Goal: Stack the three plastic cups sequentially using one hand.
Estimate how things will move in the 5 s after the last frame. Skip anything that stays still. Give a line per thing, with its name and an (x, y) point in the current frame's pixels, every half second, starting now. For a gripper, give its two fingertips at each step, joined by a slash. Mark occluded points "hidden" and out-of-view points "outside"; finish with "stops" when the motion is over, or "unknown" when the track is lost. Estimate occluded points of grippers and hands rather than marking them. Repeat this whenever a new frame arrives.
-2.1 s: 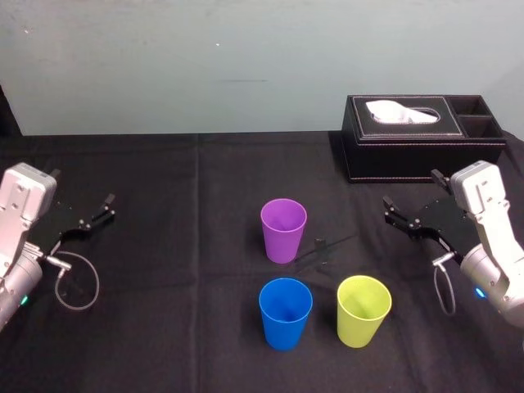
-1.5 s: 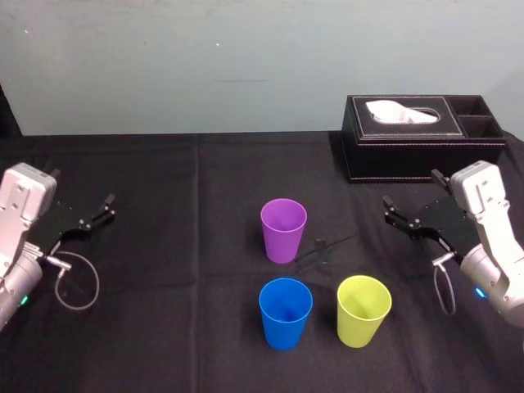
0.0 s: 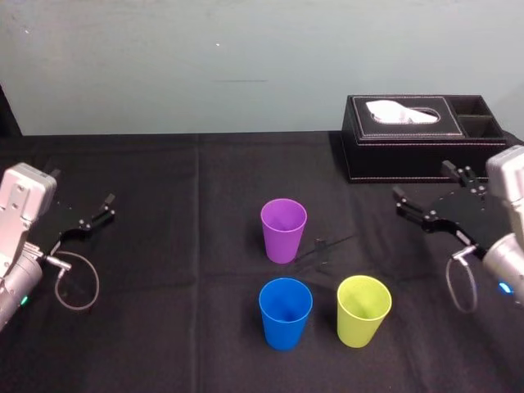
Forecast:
robot's right gripper: (395, 185)/(441, 162) (406, 206)/(448, 176) (410, 254)/(445, 214) (392, 303)/(422, 257) (376, 338)/(402, 290) (375, 343)/(401, 295) (375, 339)/(401, 294) (370, 340)/(396, 296) (360, 339)/(386, 296) (350, 335)/(376, 292) (340, 325)/(366, 284)

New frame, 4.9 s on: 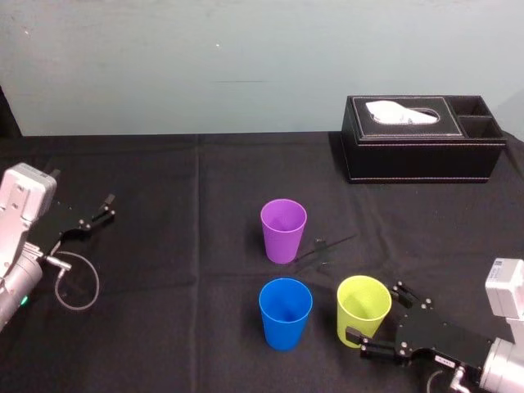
lime green plastic cup: (363, 310) (363, 310) (363, 309) (363, 307) (365, 291) (366, 253) (344, 216) (323, 207) (301, 198) (293, 195) (289, 194)
robot's right gripper: (343, 327)/(369, 285) (334, 322)/(360, 281) (337, 316)/(357, 285) (338, 315)/(357, 286) (338, 299)/(359, 269) (341, 252)/(365, 223) (311, 217)/(335, 189) (284, 206)/(308, 178) (273, 202)/(296, 175) (268, 199)/(291, 172) (264, 199)/(287, 172)

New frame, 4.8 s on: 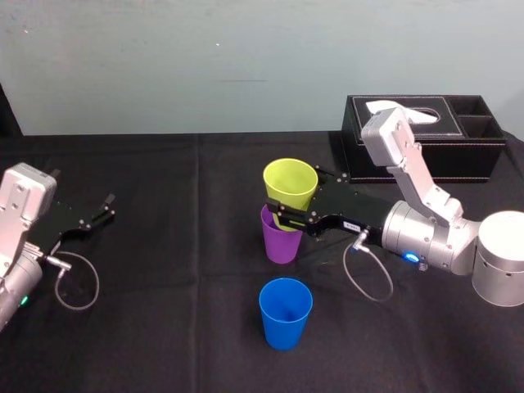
lime green plastic cup: (290, 193) (287, 194) (286, 198) (284, 200) (283, 203) (283, 206) (283, 219) (283, 224) stops
robot's right gripper: (265, 198)/(288, 172) (264, 198)/(286, 172) (263, 201)/(285, 175) (261, 203)/(284, 178) (261, 207)/(283, 182) (259, 209)/(284, 181) (257, 213)/(287, 178) (264, 210)/(294, 173) (301, 238)/(329, 197) (322, 298)/(344, 251) (312, 338)/(331, 289)

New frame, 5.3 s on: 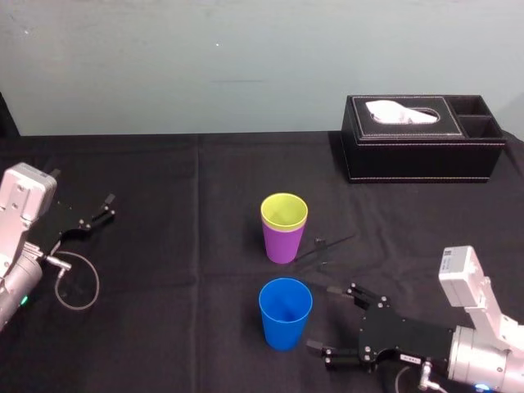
blue plastic cup: (285, 313) (285, 313) (285, 313) (285, 313) (285, 313) (284, 314) (284, 314) (290, 303) (309, 264) (311, 228) (300, 204)
robot's right gripper: (304, 341)/(323, 293) (295, 342)/(314, 294) (286, 339)/(305, 291) (273, 336)/(292, 289) (266, 333)/(285, 286) (268, 327)/(282, 291) (268, 326)/(282, 292) (271, 318)/(286, 284) (291, 275)/(307, 241) (293, 236)/(310, 204) (283, 211)/(301, 182)

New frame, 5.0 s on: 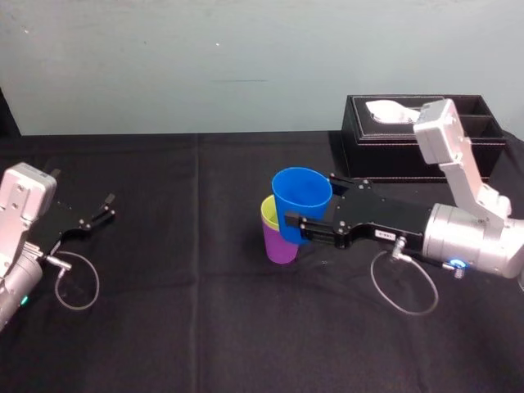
blue plastic cup: (300, 204) (293, 194) (289, 188) (286, 187) (285, 188) (285, 189) (286, 191) (284, 219) stops
robot's right gripper: (283, 211)/(301, 182) (276, 201)/(295, 173) (272, 194)/(291, 167) (269, 192)/(288, 166) (268, 193)/(287, 167) (269, 195)/(287, 171) (268, 196)/(289, 169) (266, 200)/(292, 166) (275, 192)/(303, 159) (331, 195)/(364, 166) (369, 222)/(402, 198)

